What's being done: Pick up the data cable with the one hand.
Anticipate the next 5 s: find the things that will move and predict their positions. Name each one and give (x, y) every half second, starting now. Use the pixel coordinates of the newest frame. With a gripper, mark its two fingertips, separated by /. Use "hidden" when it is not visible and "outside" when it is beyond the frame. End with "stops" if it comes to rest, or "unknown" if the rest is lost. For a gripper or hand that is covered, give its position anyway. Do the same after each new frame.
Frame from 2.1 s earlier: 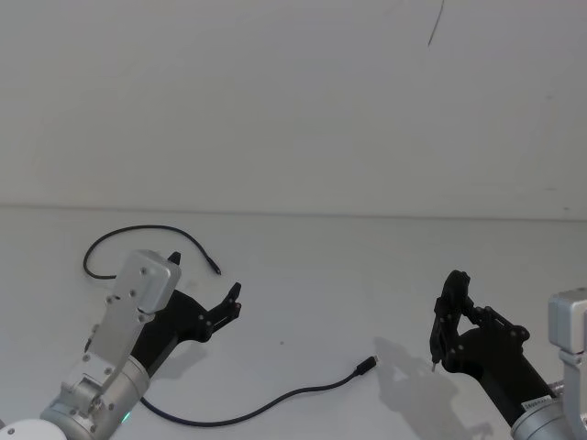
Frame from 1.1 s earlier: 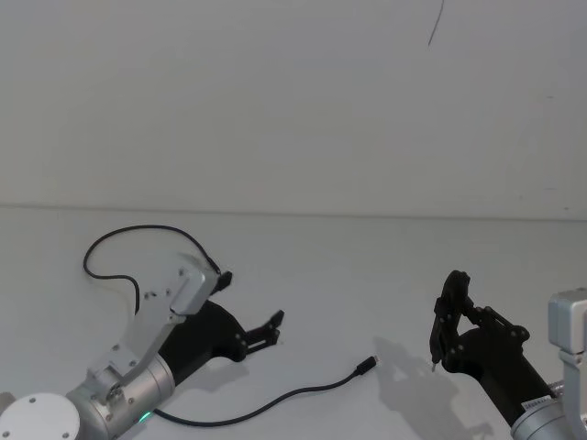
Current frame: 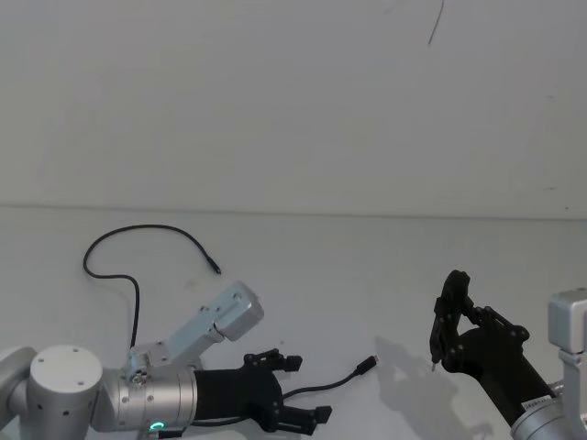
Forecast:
black data cable: (188, 330) (188, 330) (191, 333) (192, 335) (196, 332) (202, 327) (195, 326) (183, 328) (176, 329) stops
robot's left gripper: (304, 364)/(329, 414) (311, 379)/(329, 417) (315, 390)/(322, 405) (314, 396)/(316, 400) (316, 389)/(317, 392) (325, 367)/(326, 371) (312, 366)/(313, 370) (290, 369)/(291, 373) (281, 371)/(282, 375) stops

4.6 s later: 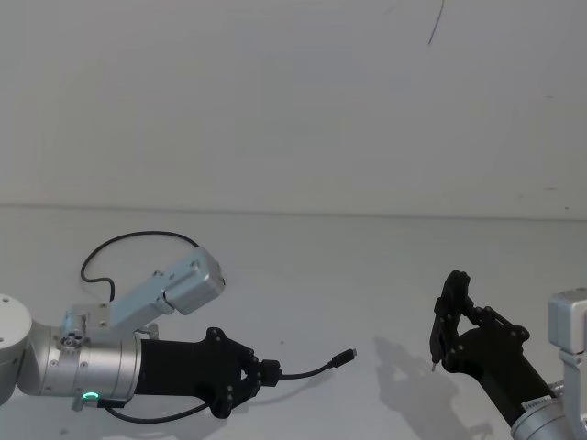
black electric screwdriver: (448, 316) (447, 311) (436, 280) (419, 266) (403, 252) (404, 254) (405, 257) (395, 266) (394, 280) (402, 296) (405, 302)
robot's right gripper: (442, 303)/(458, 299) (441, 297)/(458, 293) (429, 266)/(445, 262) (409, 246)/(425, 242) (397, 240)/(412, 235) (397, 237)/(411, 232) (399, 245)/(412, 239) (389, 251)/(400, 246) (390, 267)/(401, 262) (399, 287)/(410, 280) (401, 288)/(412, 282)

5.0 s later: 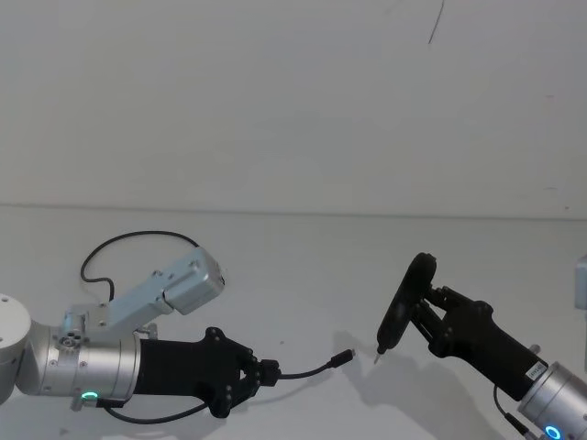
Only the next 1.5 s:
black electric screwdriver: (405, 302) (400, 293) (391, 294) (389, 294)
robot's right gripper: (401, 288)/(412, 282) (397, 280)/(408, 274) (386, 281)/(396, 275) (385, 280)/(395, 274)

